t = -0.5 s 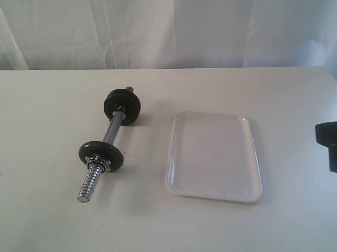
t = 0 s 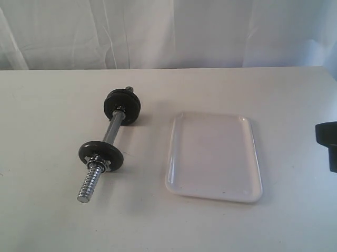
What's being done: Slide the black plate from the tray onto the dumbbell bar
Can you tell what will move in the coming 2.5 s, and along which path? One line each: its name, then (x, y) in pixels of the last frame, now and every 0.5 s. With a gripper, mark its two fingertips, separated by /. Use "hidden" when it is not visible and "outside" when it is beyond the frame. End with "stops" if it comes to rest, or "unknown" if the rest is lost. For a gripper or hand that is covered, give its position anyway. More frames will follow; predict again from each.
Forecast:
robot's right gripper: (314, 139)/(314, 139) outside outside outside stops

